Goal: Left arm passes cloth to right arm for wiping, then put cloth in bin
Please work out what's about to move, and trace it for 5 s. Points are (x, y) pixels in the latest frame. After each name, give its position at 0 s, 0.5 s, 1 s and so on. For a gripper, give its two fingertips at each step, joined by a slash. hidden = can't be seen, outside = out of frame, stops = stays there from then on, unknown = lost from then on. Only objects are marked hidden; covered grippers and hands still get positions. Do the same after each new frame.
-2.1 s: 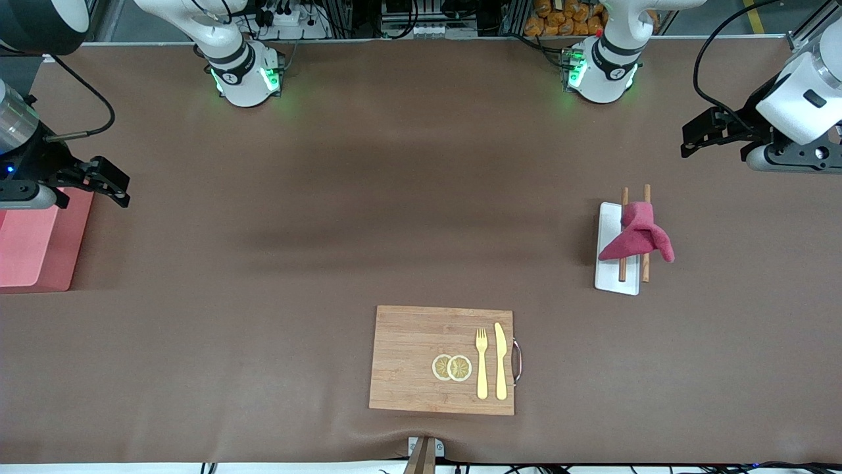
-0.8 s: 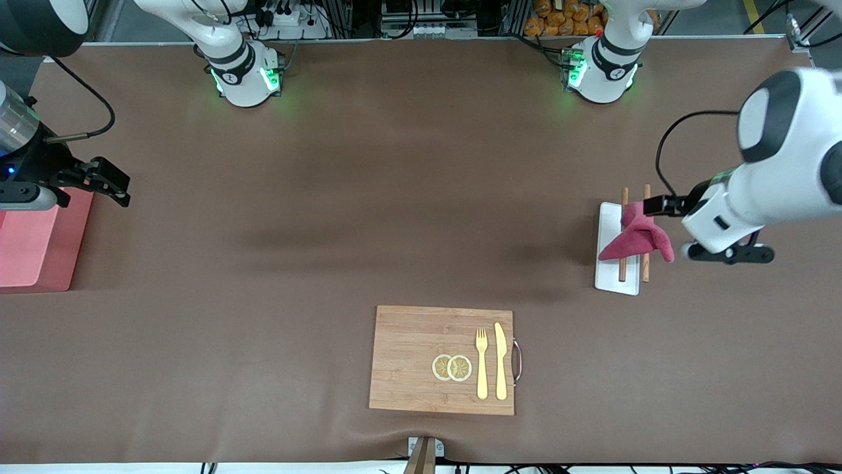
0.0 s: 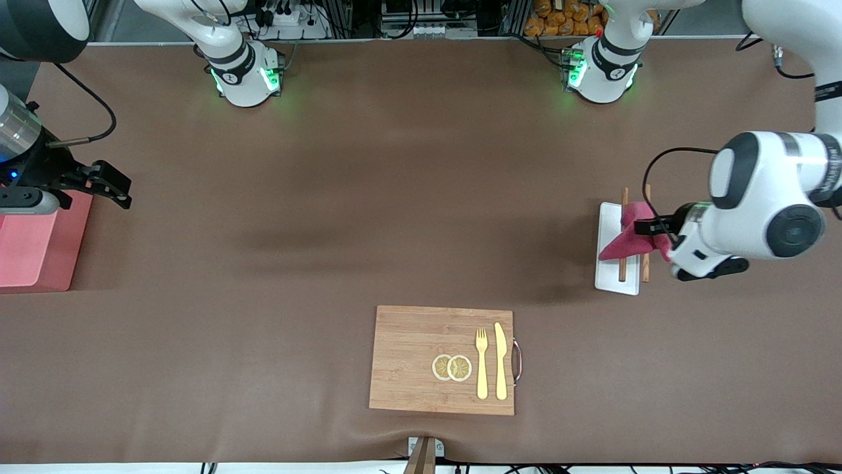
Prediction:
pink cloth: (638, 236) (638, 236) (638, 236) (638, 236) (620, 239) (601, 243) (556, 240) (463, 226) (387, 214) (371, 207) (371, 205)
robot's left gripper: (641, 224)/(682, 216) (648, 236)/(680, 215) (639, 236)/(670, 214) (637, 233)/(658, 218) (646, 227)/(648, 226) (633, 232)/(635, 232) (561, 224)/(563, 223) (456, 213)/(458, 212) (384, 188)/(386, 187) (369, 187)/(371, 187) (361, 186)/(363, 186)
robot's right gripper: (72, 205)/(127, 204) (73, 205)/(127, 204) (73, 204)/(127, 204) (74, 204)/(128, 204) (73, 205)/(127, 205) (74, 206)/(127, 206) (108, 195)/(151, 210) (205, 180)/(226, 214) (272, 182)/(282, 225) (323, 178)/(331, 223) (361, 183)/(368, 213)

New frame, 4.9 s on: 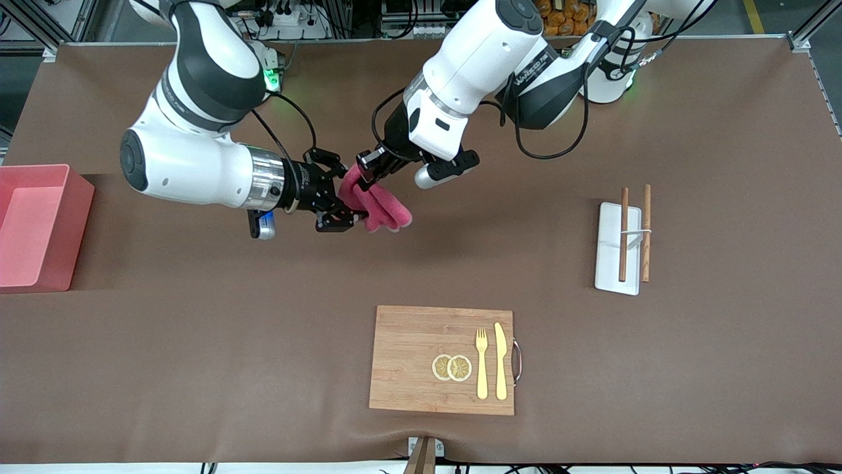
pink cloth: (372, 203) (368, 212) (364, 221) (345, 236) (304, 255) (211, 268) (136, 270) (215, 269) (294, 268) (223, 257) (107, 245)
robot's left gripper: (361, 186)/(363, 185) (361, 187)/(363, 186) (359, 192)/(369, 188) (423, 236)/(450, 211) (539, 268)/(564, 235) (627, 276)/(657, 247) (675, 256)/(713, 237) (678, 223)/(726, 214) (684, 160)/(736, 163) (694, 156)/(751, 159) (694, 158)/(749, 160)
robot's right gripper: (358, 176)/(366, 214) (365, 202)/(365, 206) (355, 210)/(356, 212) (345, 245)/(346, 247) (295, 264)/(296, 265) (178, 283)/(180, 283) (93, 290)/(95, 289) (161, 289)/(163, 288) (290, 275)/(292, 275) (260, 276)/(262, 276) (108, 285)/(110, 285)

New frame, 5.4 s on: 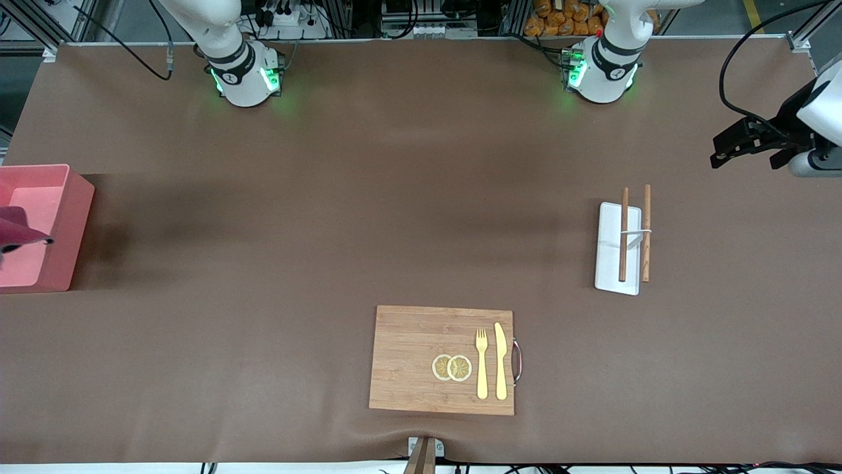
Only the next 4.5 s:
pink cloth: (13, 234) (17, 254) (18, 258) (18, 258) (18, 258) hidden (18, 258) stops
robot's right gripper: outside outside/(2, 254) (0, 264)/(26, 249) outside/(24, 249) (73, 274)/(108, 267) (134, 247)/(174, 252) (95, 203)/(137, 212) (58, 231)/(104, 241) (49, 237)/(98, 246) (61, 233)/(112, 240)

